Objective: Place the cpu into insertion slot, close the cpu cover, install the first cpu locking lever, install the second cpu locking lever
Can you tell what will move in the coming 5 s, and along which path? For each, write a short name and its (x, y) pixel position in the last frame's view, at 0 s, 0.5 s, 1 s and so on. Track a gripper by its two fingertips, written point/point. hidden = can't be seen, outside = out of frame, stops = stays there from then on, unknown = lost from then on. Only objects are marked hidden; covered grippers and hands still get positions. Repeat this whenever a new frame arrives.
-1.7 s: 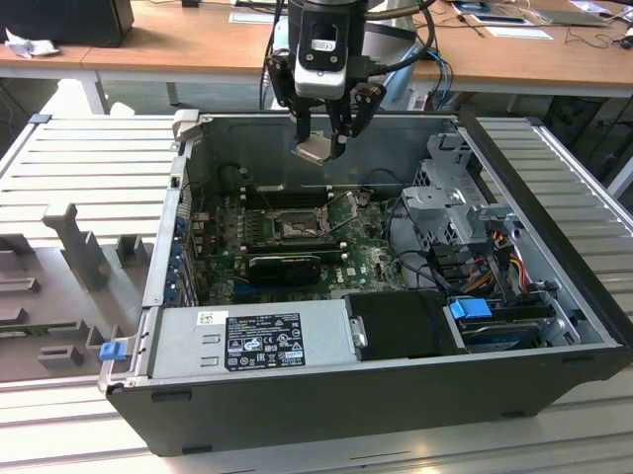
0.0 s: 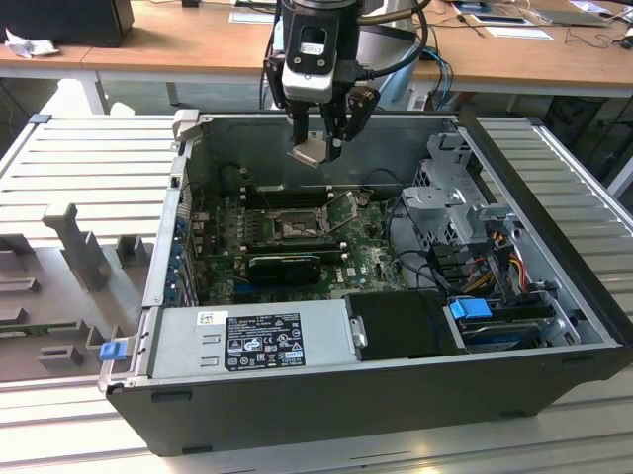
gripper: (331, 160)/(303, 146) (331, 161)/(304, 146) (331, 162)/(305, 146) (331, 162)/(306, 146) (331, 163)/(307, 146) (330, 164)/(308, 147) (330, 166)/(310, 148) (330, 167)/(311, 148) stops

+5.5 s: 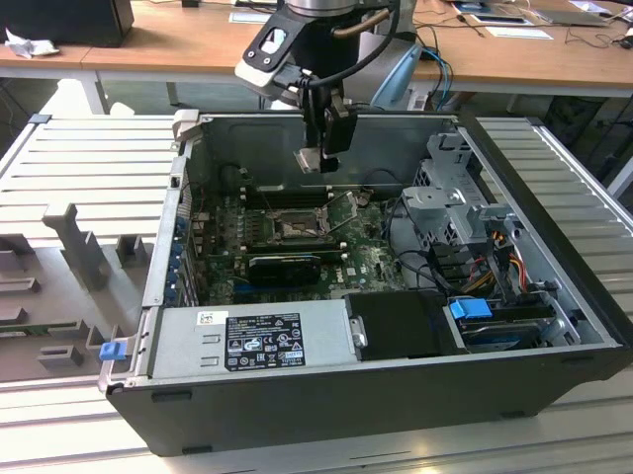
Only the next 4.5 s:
silver cpu chip: (315, 159) (315, 161) (315, 163) (315, 167) (314, 170) (314, 173) (313, 175) (313, 178) (312, 180) (312, 183)
gripper: (327, 172)/(316, 152) (327, 174)/(316, 153) (327, 176)/(317, 155) (325, 180)/(319, 159) (325, 183)/(319, 162) (324, 186)/(319, 164) (324, 188)/(318, 167) (323, 191)/(317, 170) (323, 194)/(317, 172) (322, 196)/(316, 175)

